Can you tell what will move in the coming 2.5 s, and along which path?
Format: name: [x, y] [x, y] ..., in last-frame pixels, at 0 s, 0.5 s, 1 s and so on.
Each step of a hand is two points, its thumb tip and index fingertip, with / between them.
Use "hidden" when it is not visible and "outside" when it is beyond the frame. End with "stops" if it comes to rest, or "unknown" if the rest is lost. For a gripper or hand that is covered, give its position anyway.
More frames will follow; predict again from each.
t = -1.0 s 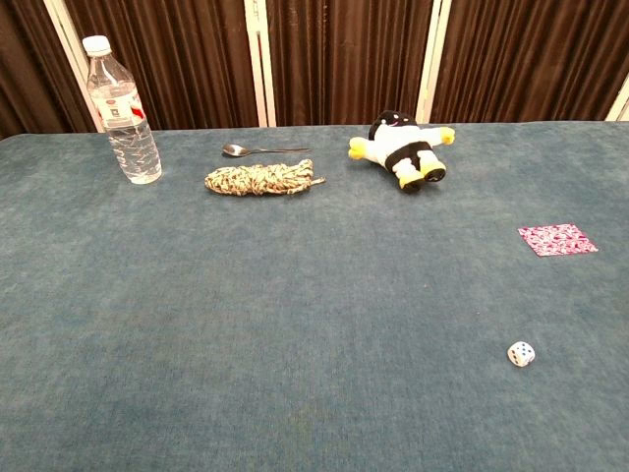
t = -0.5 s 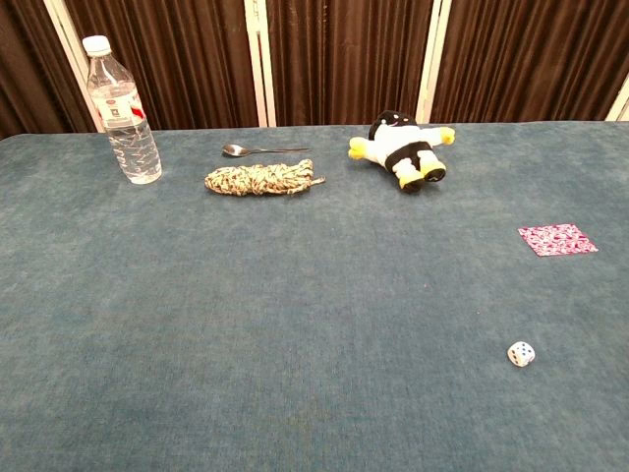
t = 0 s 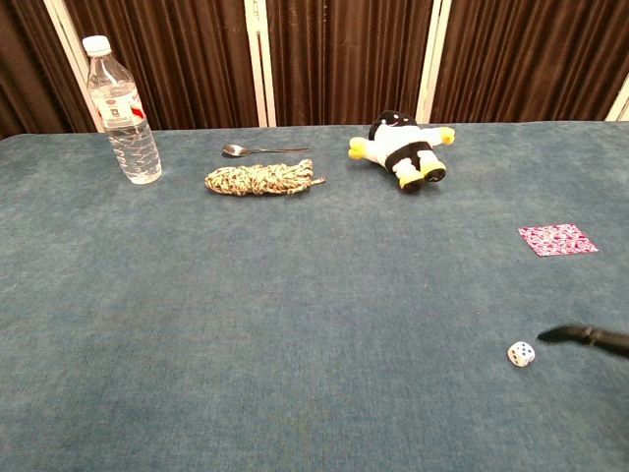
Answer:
white die: [521, 354] [521, 354] [521, 354] [525, 349] [532, 347] [532, 347]
black robot hand: [627, 403]/[539, 337] [624, 419]/[525, 350] [620, 413]/[524, 345] [625, 406]/[530, 336] [627, 352]/[557, 289] [627, 206]/[608, 147]

